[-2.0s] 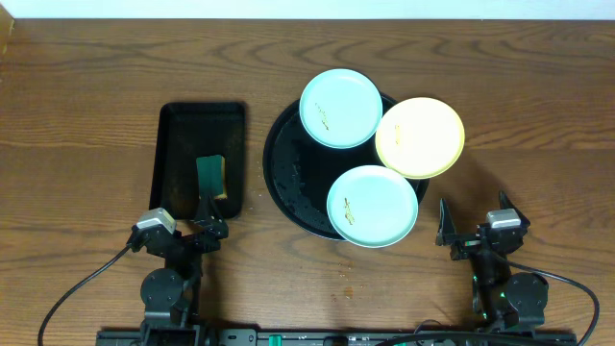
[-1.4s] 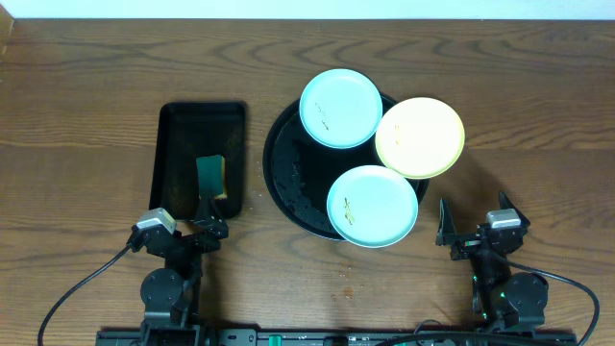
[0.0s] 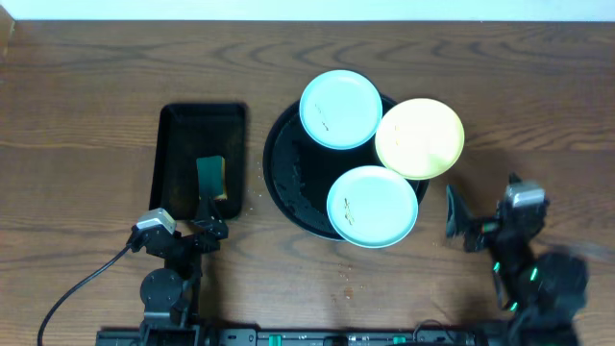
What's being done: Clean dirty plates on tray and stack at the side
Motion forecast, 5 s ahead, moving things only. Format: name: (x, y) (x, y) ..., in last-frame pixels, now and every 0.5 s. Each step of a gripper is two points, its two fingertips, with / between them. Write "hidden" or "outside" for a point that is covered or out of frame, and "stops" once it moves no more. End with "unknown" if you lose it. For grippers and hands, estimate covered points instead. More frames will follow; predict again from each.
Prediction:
light blue plate: (372, 206) (372, 206) (372, 206) (372, 206) (372, 206) (372, 206) (370, 207) (367, 202) (364, 191) stops
robot's left gripper: (169, 202)/(208, 192) (169, 202)/(208, 193) (170, 203)/(209, 194) (150, 198)/(203, 191) (174, 156)/(223, 149) (179, 160)/(224, 152) (175, 160)/(221, 153) (171, 158)/(221, 150) (190, 175)/(232, 168) (212, 187)/(220, 185) (194, 176)/(232, 168)
robot's right gripper: (450, 179)/(508, 169) (424, 146)/(470, 146) (436, 190)/(468, 196) (423, 202)/(457, 210) (415, 205)/(432, 209) (406, 202)/(420, 205) (411, 209)/(411, 209) (415, 182)/(415, 182) (404, 181)/(404, 181) stops

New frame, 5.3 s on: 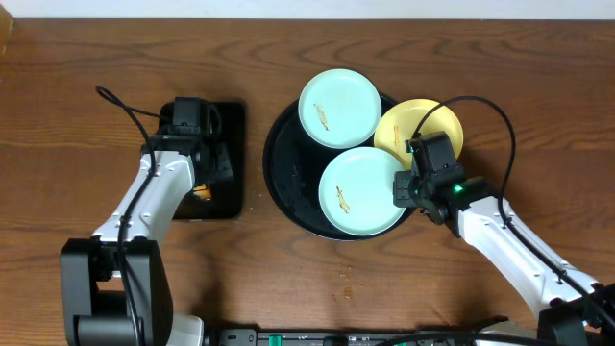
green and yellow sponge: (204, 178) (202, 178) (205, 177) (224, 175) (223, 175) (222, 175) (219, 176) (217, 176) (212, 173) (200, 152) (188, 132)
robot's left gripper: (203, 173)/(225, 168) (189, 165)/(204, 162) (178, 183)/(183, 181) (213, 175)/(237, 168) (203, 171)/(233, 162) (193, 177)/(225, 167) (202, 173)/(234, 164) (203, 177)/(226, 172) (202, 181)/(228, 176) (207, 160)/(210, 159) (183, 134)/(185, 134)
robot's right gripper: (405, 183)/(405, 183) (405, 183)/(405, 183) (406, 184)/(406, 184) (404, 187)/(409, 187) (401, 188)/(410, 188) (392, 192)/(394, 192) stops

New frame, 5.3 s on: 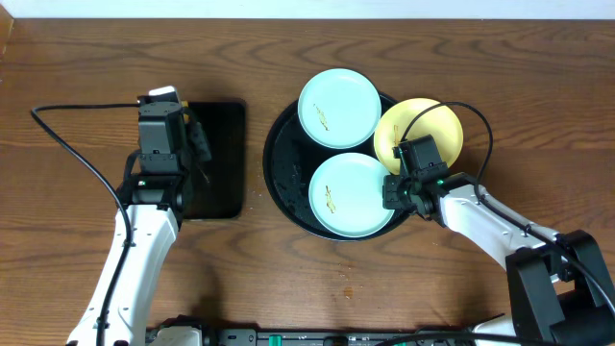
green and yellow sponge: (181, 119) (213, 119) (246, 119) (282, 133) (324, 169) (349, 189) (348, 185) (347, 183) (346, 182) (345, 180) (343, 167)
robot's left gripper: (179, 127)/(182, 126) (157, 98)/(160, 97) (203, 116)/(206, 116) (313, 159)/(316, 159) (349, 194)/(351, 195) (345, 208)/(347, 209) (342, 209)/(344, 210) (339, 205)/(341, 206) (337, 194)/(339, 195) (334, 183)/(336, 184) (345, 163)/(347, 164)

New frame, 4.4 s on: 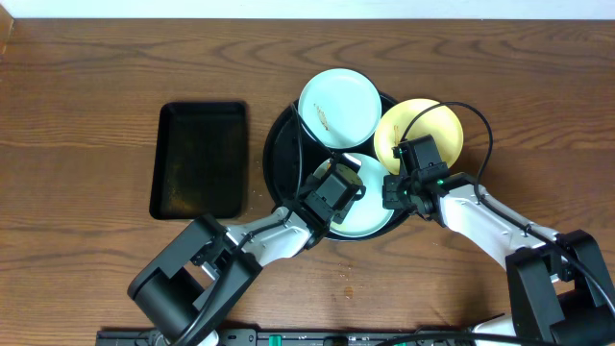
light blue plate: (352, 195) (352, 195) (352, 195) (352, 170) (352, 147) (352, 146) (489, 112) (514, 115) (504, 119) (497, 118) (497, 118)
yellow plate: (418, 139) (418, 139) (418, 139) (418, 139) (418, 139) (418, 139) (418, 139) (418, 139) (418, 139) (417, 141) (413, 151)
green and yellow sponge: (345, 181) (344, 177) (338, 128) (242, 163) (217, 162) (220, 151) (221, 149) (218, 150) (214, 154) (211, 159) (211, 159)
robot's left gripper: (334, 185)/(336, 187) (342, 168)/(343, 169) (335, 128)/(338, 130) (241, 174)/(244, 174) (217, 162)/(219, 162) (226, 151)/(228, 150) (226, 150)/(227, 149) (223, 150)/(224, 150) (212, 155)/(213, 155) (212, 160)/(214, 159) (212, 161)/(214, 160)
robot's right gripper: (392, 191)/(392, 191) (392, 191)/(392, 191) (390, 193)/(394, 193) (394, 151)/(394, 151) (387, 131)/(387, 131) (371, 139)/(371, 139) (550, 110)/(550, 110) (568, 143)/(579, 152) (521, 121)/(538, 130) (459, 128)/(482, 129) (451, 142)/(452, 142)

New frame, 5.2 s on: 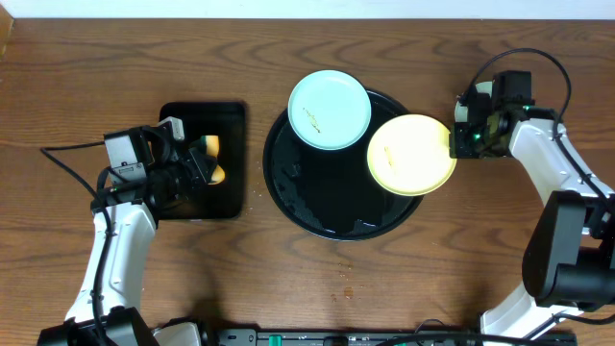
yellow plate: (411, 155) (387, 171) (360, 181) (355, 184) stops
green and yellow sponge: (211, 159) (245, 164) (300, 173) (324, 173) (334, 174) (351, 180) (350, 183) (341, 183) (347, 184) (352, 184) (348, 180)
robot's left gripper: (212, 161)/(214, 160) (214, 161)/(216, 160) (296, 168)/(298, 169) (328, 178)/(330, 178) (331, 178)/(333, 178) (353, 181)/(355, 181) (357, 161)/(359, 161) (339, 189)/(341, 189) (329, 178)/(331, 177) (352, 177)/(354, 176) (353, 198)/(355, 198)
robot's right gripper: (453, 145)/(453, 145) (414, 170)/(414, 170) (395, 180)/(395, 180) stops

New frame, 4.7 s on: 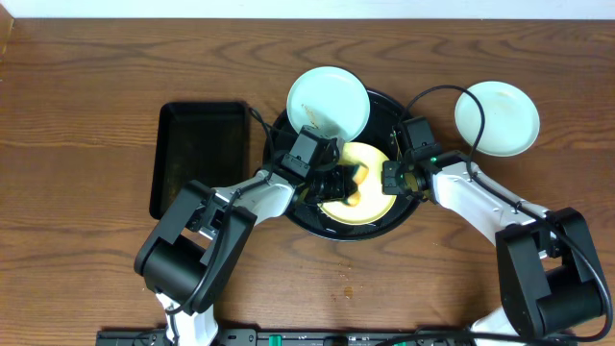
yellow plate: (355, 184) (355, 184) (355, 184) (361, 166) (369, 144) (378, 122) (368, 128) (336, 142) (345, 164) (359, 178) (364, 185)
green and yellow sponge: (355, 185) (343, 176) (331, 169) (302, 168) (269, 167) (235, 166) (249, 162) (302, 151) (343, 159) (350, 164) (354, 167)
robot's left gripper: (355, 191)/(357, 191) (348, 193)/(350, 193) (332, 176)/(334, 176) (280, 136)/(282, 135) (235, 165)/(237, 164) (235, 168)/(237, 167) (244, 167)/(247, 166) (302, 152)/(304, 152) (357, 155)/(359, 156) (348, 166)/(350, 167) (354, 167)/(356, 167)
robot's right gripper: (395, 180)/(395, 180) (395, 180)/(395, 180) (395, 180)/(395, 180) (394, 180)/(394, 180) (409, 146)/(409, 146) (400, 101)/(400, 101) (391, 101)/(391, 101) (372, 120)/(372, 120) (368, 117)/(368, 117) (378, 127)/(394, 122) (395, 161)/(409, 159)

